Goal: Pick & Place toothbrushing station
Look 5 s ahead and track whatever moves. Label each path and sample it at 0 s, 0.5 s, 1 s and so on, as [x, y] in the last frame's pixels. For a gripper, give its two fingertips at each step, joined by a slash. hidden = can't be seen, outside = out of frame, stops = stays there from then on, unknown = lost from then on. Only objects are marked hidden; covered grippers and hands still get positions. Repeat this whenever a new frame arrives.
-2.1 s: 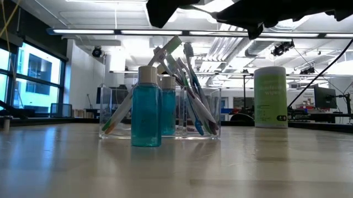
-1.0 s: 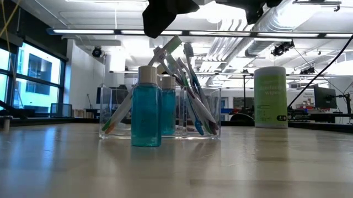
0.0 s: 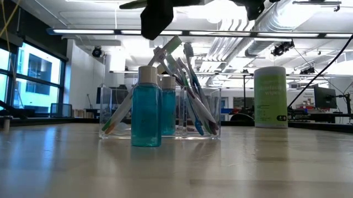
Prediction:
green and white toothbrush: [161, 2] hidden hidden hidden [108, 8] [118, 20] [131, 34] [144, 48] [142, 59] [141, 70] [140, 80]
robot's left gripper: outside outside outside outside outside outside [169, 27]/[169, 25] [165, 36]/[165, 34] [167, 48]/[167, 47] [164, 55]/[164, 54] [159, 66]/[160, 64]

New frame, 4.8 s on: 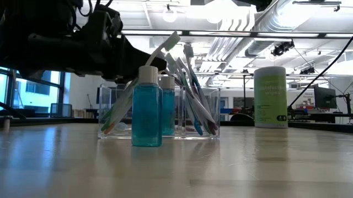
green and white toothbrush: [140, 77] [140, 81] [140, 81] [140, 81] [140, 81] [140, 81] [140, 81] [140, 81] [139, 81] [138, 81] [134, 81]
robot's left gripper: [163, 65]/[163, 64] [152, 57]/[154, 53] [133, 24]/[136, 18] [123, 25]/[127, 20] [126, 34]/[131, 31] [124, 86]/[128, 82] [119, 95]/[124, 91] [125, 109]/[130, 105] [129, 121]/[135, 118] [125, 124]/[131, 122] [122, 126]/[128, 124]
robot's right gripper: outside outside outside/[225, 5] [227, 8]/[226, 14] [224, 10]/[224, 17] [222, 14]/[222, 20] [218, 19]/[219, 24] stops

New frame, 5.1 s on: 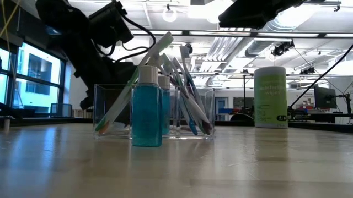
robot's left gripper: [126, 123]/[132, 121] [125, 123]/[132, 121] [121, 123]/[127, 121] [112, 119]/[119, 118] [112, 118]/[119, 116] [113, 123]/[120, 120] [111, 125]/[119, 121] [117, 122]/[126, 118] [119, 122]/[127, 117] [116, 123]/[125, 119] [114, 128]/[123, 124]

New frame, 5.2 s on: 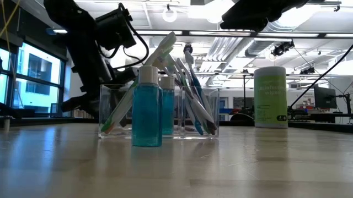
blue and white toothbrush: [127, 128] [127, 128] [122, 129] [100, 129] [82, 121] [72, 111] [73, 102] [73, 102] [73, 102] [75, 104] [72, 130]
robot's left gripper: [113, 128]/[123, 124] [103, 136]/[113, 134] [100, 138]/[100, 138] [78, 136]/[78, 136] [70, 128]/[71, 128] [69, 101]/[69, 101] [72, 88]/[72, 88] [65, 103]/[65, 103] [75, 90]/[75, 90] [79, 75]/[79, 75] [80, 74]/[80, 74]
robot's right gripper: [221, 19]/[221, 27] [221, 19]/[221, 27] [222, 20]/[221, 28] [223, 23]/[222, 30] [223, 25]/[223, 32] [223, 25]/[223, 32] [223, 23]/[222, 31] [223, 22]/[222, 30] [223, 22]/[222, 30] outside/[221, 10] outside

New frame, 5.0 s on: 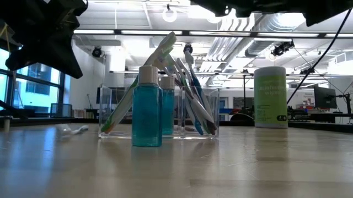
blue and white toothbrush: [72, 130] [72, 130] [72, 130] [72, 130] [72, 130] [72, 130] [70, 130] [67, 130] [64, 130] [62, 123] [67, 98]
robot's left gripper: [80, 74]/[80, 74] [81, 76]/[82, 74] [87, 64]/[81, 60] [79, 81]/[62, 86] [68, 101]/[49, 106] [70, 119]/[50, 127] [77, 125]/[56, 134] [57, 148]/[37, 153] [51, 148]/[45, 149] [52, 130]/[50, 131] [69, 94]/[69, 94]
robot's right gripper: outside outside/[184, 1] [191, 5]/[185, 10] [190, 12]/[186, 17] [190, 9]/[185, 16] [190, 9]/[185, 16] [190, 9]/[185, 16] [188, 11]/[184, 19] [188, 10]/[185, 18] [190, 13]/[186, 22] [192, 12]/[187, 21]

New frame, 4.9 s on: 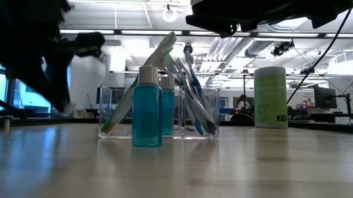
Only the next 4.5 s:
blue and white toothbrush: [62, 112] [87, 42] [138, 6] [185, 9] [186, 12] [187, 15] [217, 18] [242, 14] [219, 33] [201, 55]
robot's left gripper: [67, 105]/[66, 106] [101, 14]/[101, 14] outside outside outside outside outside outside outside outside
robot's right gripper: [192, 12]/[187, 21] [194, 10]/[188, 18] outside outside outside outside outside outside outside [197, 26]/[197, 26]

